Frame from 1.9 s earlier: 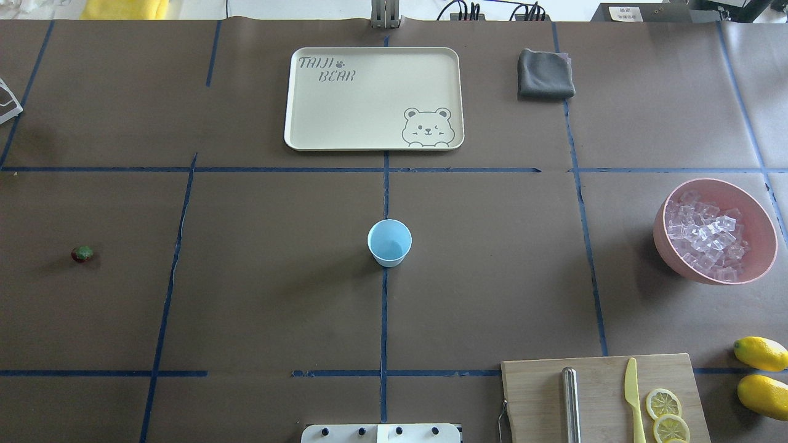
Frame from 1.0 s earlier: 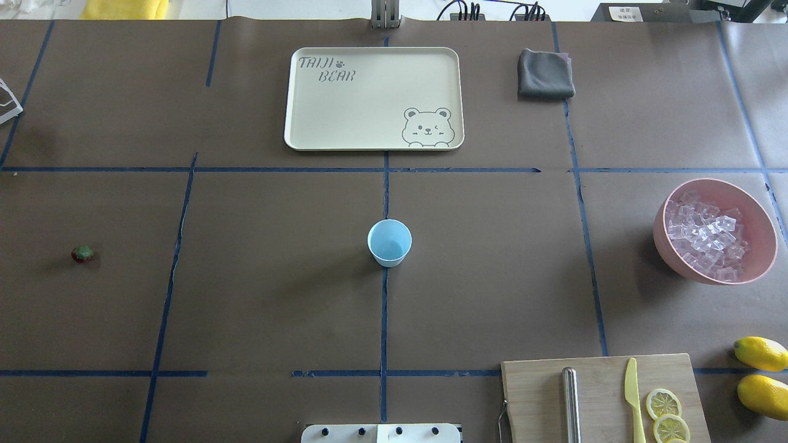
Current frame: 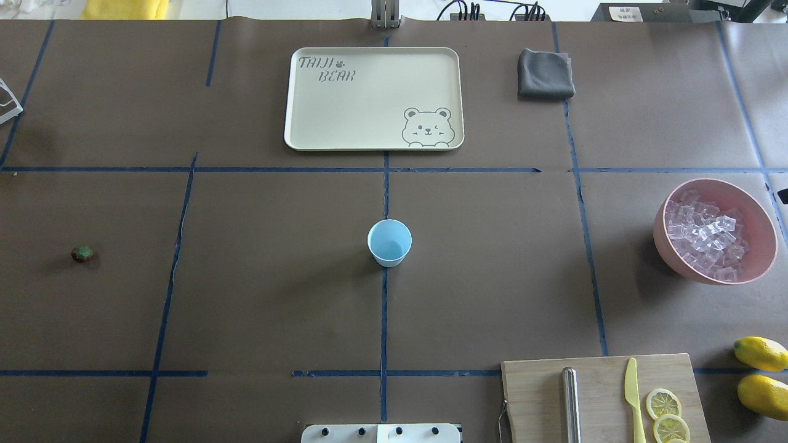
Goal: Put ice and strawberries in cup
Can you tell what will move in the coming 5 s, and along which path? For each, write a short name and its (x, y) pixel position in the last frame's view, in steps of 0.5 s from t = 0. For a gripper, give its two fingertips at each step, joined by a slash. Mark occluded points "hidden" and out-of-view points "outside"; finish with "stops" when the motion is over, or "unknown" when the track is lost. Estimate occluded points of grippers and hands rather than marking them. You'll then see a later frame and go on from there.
clear ice cube: (723, 247) (723, 247) (723, 247) (723, 247) (723, 247) (723, 247) (722, 239) (720, 204) (715, 170) (579, 177) (473, 194)
robot's right gripper: (782, 197)/outside (720, 222)/(760, 205) (716, 244)/(754, 226) (706, 248)/(740, 230) (706, 247)/(734, 232) (718, 246)/(731, 239) (726, 242)/(736, 236) (755, 213)/(768, 208) (712, 170)/(726, 166) (575, 163)/(591, 161) (441, 202)/(457, 201)

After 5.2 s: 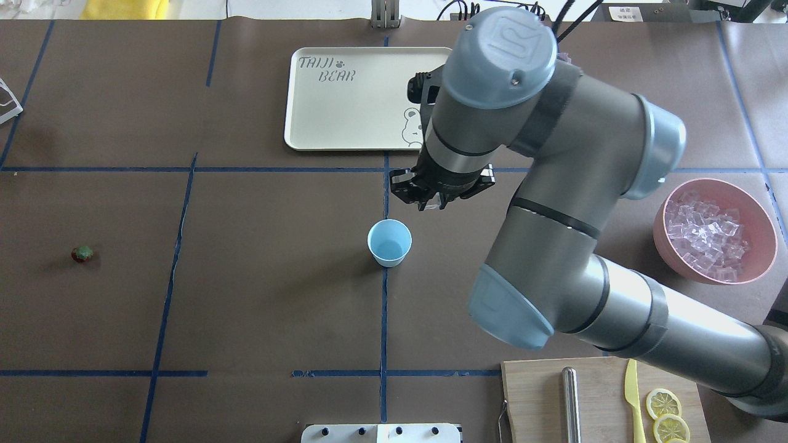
clear ice cube: (432, 204) (393, 224) (389, 234) (388, 248) stops
robot's right gripper: (402, 210)/(419, 209) (380, 225)/(395, 224) (381, 237)/(395, 235) (367, 235)/(406, 230) (363, 221)/(415, 215) (438, 182)/(491, 174) (561, 174)/(609, 155) (683, 189)/(725, 163) (737, 210)/(777, 182) (717, 214)/(755, 189) (690, 226)/(726, 204)

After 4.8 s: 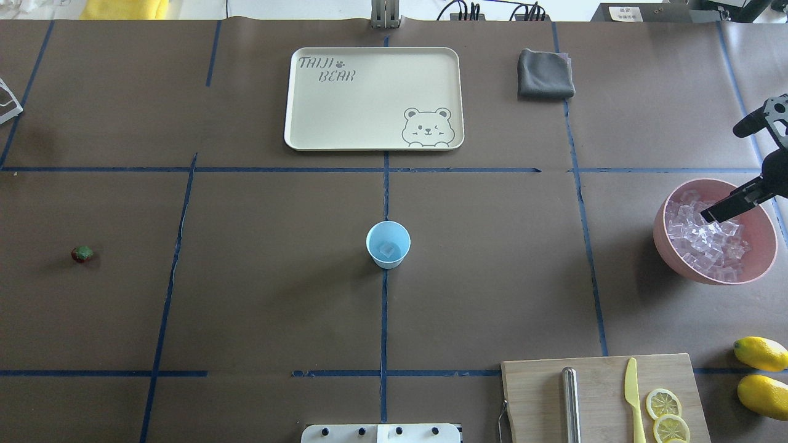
clear ice cube: (697, 244) (697, 244) (697, 244) (697, 244) (697, 244) (697, 244) (698, 243) (702, 236) (701, 206) (597, 177) (437, 204)
robot's right gripper: (698, 221)/(734, 198) (683, 232)/(717, 210) (683, 235)/(715, 214) (689, 239)/(720, 219) (692, 244)/(722, 225) (691, 246)/(718, 228) (696, 244)/(712, 235) (702, 235)/(712, 228) (683, 190)/(696, 185) (566, 179)/(582, 178) (418, 205)/(435, 206)

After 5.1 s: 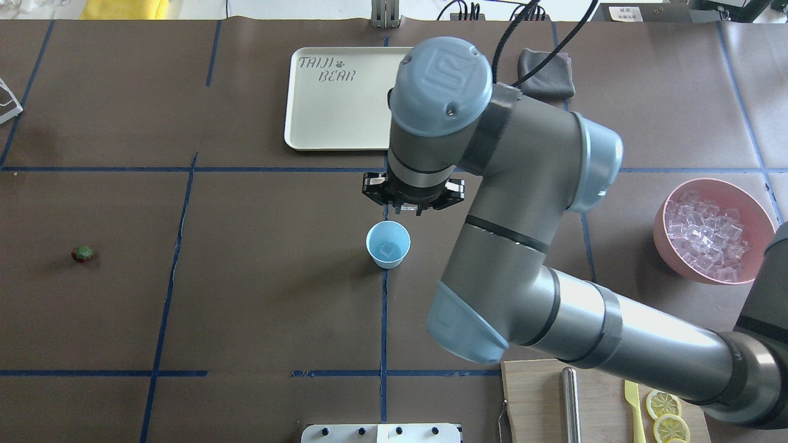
clear ice cube: (409, 209) hidden (381, 239) (386, 247) (391, 254) stops
robot's right gripper: (401, 209)/(418, 210) (364, 232)/(379, 233) (373, 237)/(388, 238) (369, 236)/(400, 238) (373, 214)/(426, 215) (456, 180)/(511, 175) (574, 165)/(628, 151) (678, 190)/(726, 170) (705, 215)/(747, 197) (707, 215)/(754, 209) (715, 217)/(759, 225)

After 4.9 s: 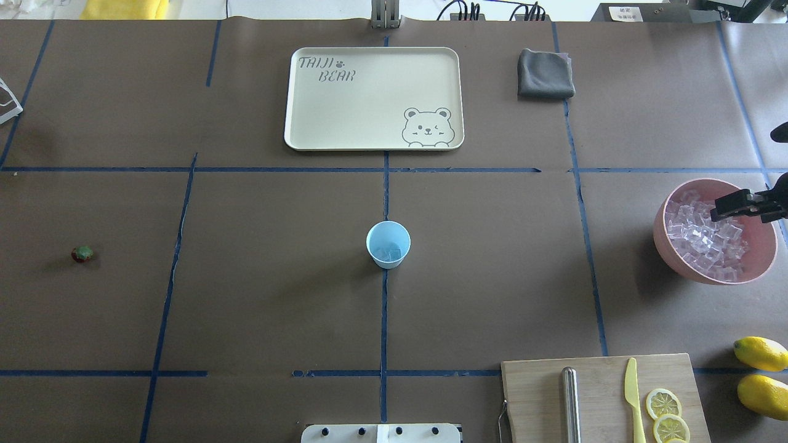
clear ice cube: (729, 229) (729, 229) (729, 229) (729, 229) (729, 230) (729, 232) (732, 222) (750, 191) (709, 172) (607, 184) (483, 206)
robot's right gripper: (715, 217)/(760, 224) (710, 224)/(751, 234) (713, 229)/(749, 238) (715, 229)/(746, 236) (715, 227)/(743, 234) (720, 228)/(735, 231) (720, 218)/(735, 221) (752, 186)/(768, 186) (714, 165)/(729, 162) (569, 173)/(584, 171) (452, 206)/(468, 205)

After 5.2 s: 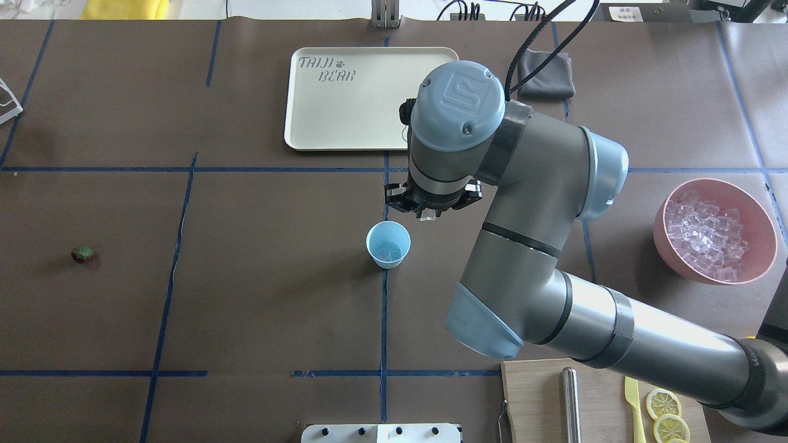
clear ice cube: (427, 215) (413, 223) (400, 230) (388, 242) (387, 252) stops
robot's left gripper: outside outside outside outside outside outside outside outside outside outside outside/(25, 224)
robot's right gripper: (422, 213)/(437, 212) (386, 225)/(401, 225) (382, 232)/(397, 231) (372, 226)/(409, 225) (380, 191)/(432, 188) (472, 133)/(522, 126) (646, 95)/(691, 79) outside outside outside outside

